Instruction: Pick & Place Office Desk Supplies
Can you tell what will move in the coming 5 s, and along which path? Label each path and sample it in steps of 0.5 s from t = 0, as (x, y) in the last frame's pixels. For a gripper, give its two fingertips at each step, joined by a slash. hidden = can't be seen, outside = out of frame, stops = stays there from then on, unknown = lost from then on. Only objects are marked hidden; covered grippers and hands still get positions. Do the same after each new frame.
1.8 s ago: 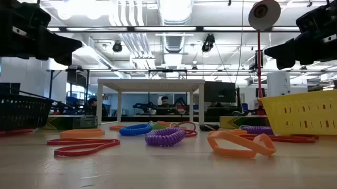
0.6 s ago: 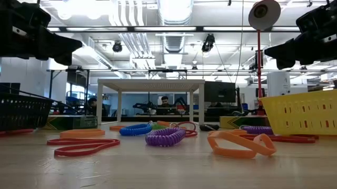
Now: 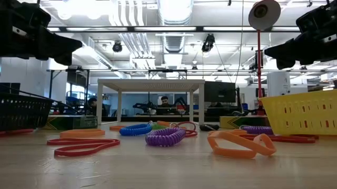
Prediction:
black plastic basket: (24, 112) (24, 112) (24, 112) (24, 112) (24, 112) (24, 112) (24, 112) (24, 112) (28, 98) (63, 45) (130, 57)
robot's left gripper: (82, 46)/(80, 45) (82, 46)/(80, 45) (86, 45)/(85, 45) outside (116, 28)/(116, 28) (72, 46)/(72, 46) outside outside outside (85, 22)/(85, 21) (130, 58)/(130, 58)
robot's right gripper: (266, 52)/(265, 53) (266, 52)/(265, 53) (266, 45)/(265, 46) (265, 36)/(264, 37) (261, 40)/(260, 42) (259, 48)/(258, 49) (256, 50)/(255, 51) (255, 52)/(255, 54) stops

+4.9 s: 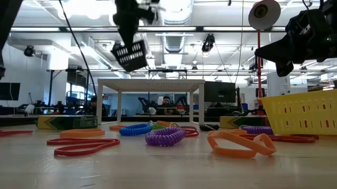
black plastic basket: (130, 56) (130, 64) (130, 73) stops
yellow plastic basket: (302, 113) (302, 113) (302, 113) (302, 113) (302, 113) (302, 113) (302, 114) (302, 115) (278, 93) (237, 58) (197, 44)
robot's left gripper: (130, 53)/(130, 53) (125, 69)/(125, 69) (127, 69)/(127, 70) (124, 59)/(124, 60) (137, 46)/(137, 45) (150, 52)/(152, 51) (139, 75)/(140, 76) (140, 75)/(142, 75) (141, 74)/(144, 74) (141, 72)/(143, 72) (128, 31)/(129, 28)
robot's right gripper: (255, 53)/(255, 54) (255, 53)/(255, 54) (255, 55)/(254, 56) (255, 56)/(254, 58) (260, 48)/(258, 50) (287, 82)/(286, 83) (327, 105)/(320, 108) (316, 83)/(311, 88) (330, 107)/(324, 110) (278, 53)/(278, 53) (192, 38)/(192, 38)

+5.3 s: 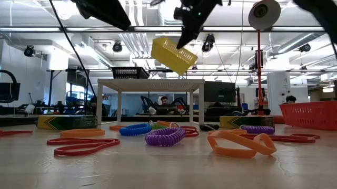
yellow plastic basket: (174, 55) (176, 68) (172, 72) (172, 72) (172, 72) (175, 73) stops
red plastic basket: (311, 115) (311, 115) (311, 115) (311, 115) (311, 115) (311, 115) (311, 115) (311, 115) (311, 115) (312, 115) (288, 93)
robot's left gripper: (128, 28)/(130, 25) (128, 28)/(130, 25) (128, 28)/(130, 25) (125, 40)/(127, 38) (126, 41)/(127, 38) (126, 40)/(127, 38) (126, 40)/(127, 38) (126, 40)/(128, 37) (131, 36)/(133, 33) (132, 35)/(134, 32) (134, 33)/(136, 30)
robot's right gripper: (178, 50)/(178, 50) (177, 67)/(177, 67) (177, 51)/(177, 53) (172, 61)/(172, 62) (177, 74)/(177, 74) (181, 74)/(181, 74) (183, 75)/(182, 75) (213, 41)/(211, 44) (288, 68)/(288, 71) (301, 110)/(304, 110) (289, 93)/(289, 93)

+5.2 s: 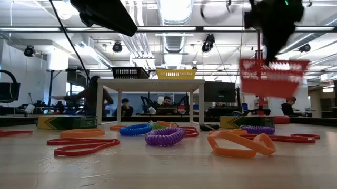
red plastic basket: (272, 78) (193, 50) (180, 60) (175, 65) (175, 67) stops
Crayola crayon box: (67, 122) (67, 122) (67, 122) (67, 122) (67, 122) (67, 122) (67, 122) (67, 122) (77, 123) (88, 123) (88, 123)
robot's left gripper: (134, 34)/(136, 30) (134, 33)/(136, 30) (134, 33)/(136, 30) (134, 33)/(136, 30) (134, 33)/(136, 30) (131, 32)/(133, 28) (72, 63)/(73, 60) (46, 93)/(53, 92) (81, 115)/(87, 109) (64, 102)/(66, 95) (42, 108)/(50, 106)
robot's right gripper: (265, 64)/(265, 64) (192, 42)/(191, 42) (174, 58)/(174, 58) (176, 60)/(176, 58) (173, 52)/(174, 51) (203, 21)/(203, 22) (251, 57)/(250, 59) (233, 43)/(230, 45) (228, 38)/(226, 40) (222, 33)/(221, 36) (205, 49)/(203, 50)

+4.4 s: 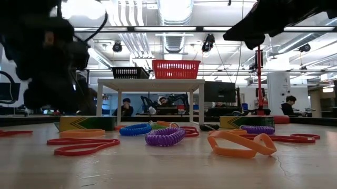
Crayola crayon box: (87, 123) (88, 123) (90, 123) (95, 121) (84, 112) (43, 123) (42, 123) (42, 123) (42, 123) (41, 123) (43, 115)
robot's left gripper: (72, 112)/(74, 104) (40, 100)/(47, 98) (57, 130)/(65, 125) (67, 126)/(67, 126) (75, 78)/(75, 78) (79, 67)/(79, 67) (53, 80)/(53, 80) (47, 108)/(33, 118) (66, 108)/(49, 128) (51, 111)/(45, 122) (47, 102)/(47, 102)
robot's right gripper: (225, 35)/(224, 38) (207, 47)/(206, 48) (206, 44)/(204, 45) (206, 44)/(204, 45) stops

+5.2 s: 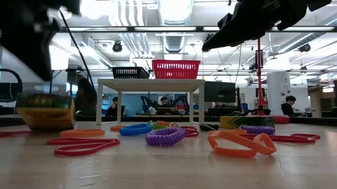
Crayola crayon box: (46, 110) (42, 121) (42, 123) (42, 123) (42, 123) (39, 124) (43, 120) (59, 105) (76, 91) (91, 91) (102, 98)
orange silicone wristband: (83, 133) (83, 133) (83, 133) (83, 133) (83, 133) (82, 133) (80, 131) (79, 128) (78, 124) (72, 131) (67, 139)
robot's left gripper: (53, 78)/(53, 78) (71, 66)/(71, 66) (55, 93)/(41, 92) (72, 101)/(56, 106) (70, 98)/(43, 114) (70, 111)/(50, 128) (61, 108)/(49, 120) (46, 112)/(44, 113) (76, 67)/(76, 67) (105, 58)/(105, 58) (108, 67)/(108, 67)
robot's right gripper: (207, 46)/(205, 47) (208, 46)/(206, 48) (207, 46)/(206, 48) (208, 49)/(206, 50) (210, 55)/(209, 56) (210, 55)/(209, 56) (210, 55)/(209, 55) (210, 55)/(209, 55) (199, 28)/(195, 31) (140, 57)/(140, 62) (109, 88)/(109, 88)

